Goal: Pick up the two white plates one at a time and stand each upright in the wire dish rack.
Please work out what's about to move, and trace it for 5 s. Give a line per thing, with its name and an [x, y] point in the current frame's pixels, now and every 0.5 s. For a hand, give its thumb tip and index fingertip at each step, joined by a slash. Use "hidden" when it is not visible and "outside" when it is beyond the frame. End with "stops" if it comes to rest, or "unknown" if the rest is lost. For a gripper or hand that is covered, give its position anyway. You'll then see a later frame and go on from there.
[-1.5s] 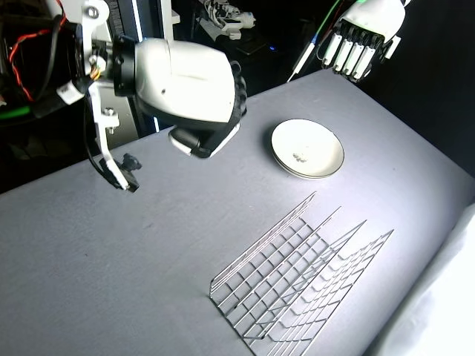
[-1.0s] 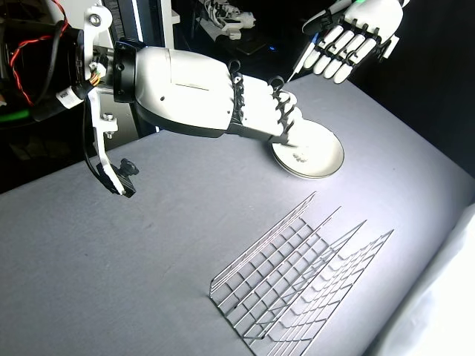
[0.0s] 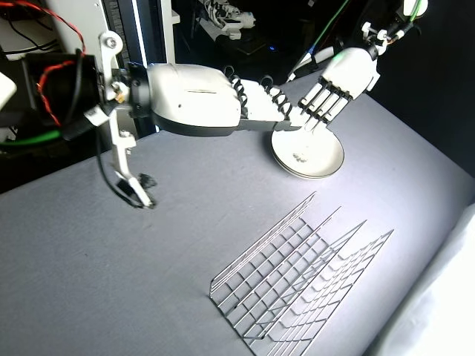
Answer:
white plate: [307, 148] [307, 148] [307, 148] [307, 148] [303, 150] [300, 152] [299, 153] [299, 152] stops
left robot hand: [220, 125]/[298, 113] [218, 135]/[294, 118] [215, 146]/[290, 123] [214, 155]/[287, 127] [218, 157]/[289, 129] [222, 160]/[291, 131] [235, 165]/[298, 137] [263, 174]/[313, 150] [279, 174]/[320, 152] [288, 168]/[315, 149] [295, 162]/[318, 145]
right robot hand: [293, 71]/[294, 121] [298, 79]/[299, 126] [304, 87]/[304, 132] [306, 94]/[306, 137] [297, 98]/[298, 140] [287, 101]/[291, 142] [281, 103]/[285, 144] [280, 103]/[284, 143] [280, 102]/[285, 142] [282, 101]/[288, 140] [294, 96]/[304, 136]

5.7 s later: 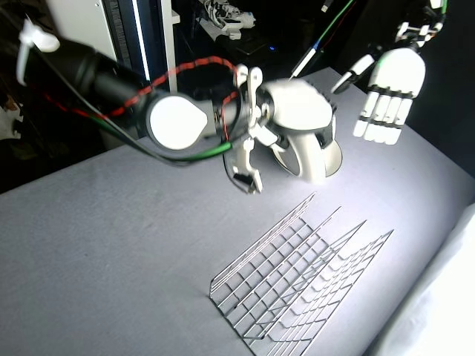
white plate: [304, 142] [319, 131] [329, 142] [325, 176] [315, 219] [305, 257] [297, 276] [289, 283] stops
left robot hand: [291, 150]/[327, 129] [306, 129]/[342, 116] [317, 132]/[352, 124] [315, 163]/[353, 156] [306, 207]/[347, 202] [295, 246]/[338, 244] [281, 270]/[315, 271] [271, 274]/[316, 278] [272, 250]/[374, 235] [263, 179]/[375, 152] [255, 160]/[349, 133]
right robot hand: [332, 92]/[357, 136] [341, 87]/[367, 135] [345, 87]/[370, 136] [336, 91]/[356, 139] [321, 97]/[336, 143] [310, 101]/[319, 146] [311, 104]/[321, 148] [312, 105]/[322, 148] [312, 105]/[322, 148] [311, 104]/[320, 148] [308, 105]/[320, 149]

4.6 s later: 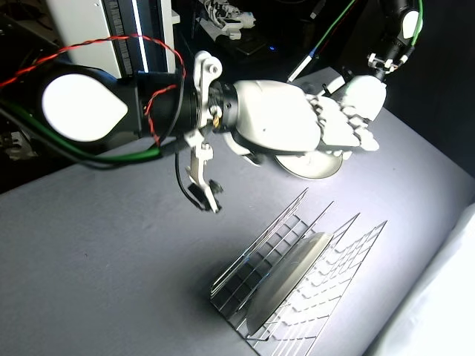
white plate: [307, 151] [311, 151] [315, 152] [317, 151] [317, 151] [316, 150] [315, 148] [309, 144] [304, 135] [307, 133] [314, 135]
left robot hand: [261, 163]/[372, 134] [253, 159]/[344, 133] [250, 157]/[323, 135] [272, 168]/[330, 144] [292, 169]/[332, 149] [300, 165]/[333, 147] [307, 161]/[332, 145] [299, 154]/[325, 138] [293, 137]/[323, 125] [296, 128]/[329, 118] [302, 127]/[337, 118]
right robot hand: [310, 104]/[320, 148] [307, 105]/[320, 149] [304, 106]/[320, 150] [304, 105]/[319, 150] [304, 105]/[319, 150] [304, 105]/[319, 149] [306, 104]/[320, 148] [318, 103]/[338, 148] [326, 101]/[350, 147] stops

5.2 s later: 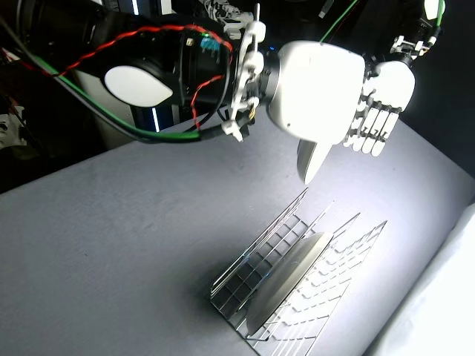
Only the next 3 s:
white plate: [289, 283] [289, 283] [289, 283] [288, 294] [286, 294] stops
white plate: [317, 136] [319, 182] [301, 209] [292, 220] stops
left robot hand: [305, 126]/[341, 118] [307, 168]/[344, 163] [288, 199]/[324, 194] [279, 209]/[310, 205] [276, 181]/[324, 162] [274, 154]/[339, 118] [272, 131]/[351, 84]
right robot hand: [325, 99]/[347, 145] [324, 99]/[344, 145] [324, 100]/[342, 146] [323, 101]/[341, 147] [322, 90]/[337, 138] [320, 80]/[332, 129] [319, 71]/[329, 122]

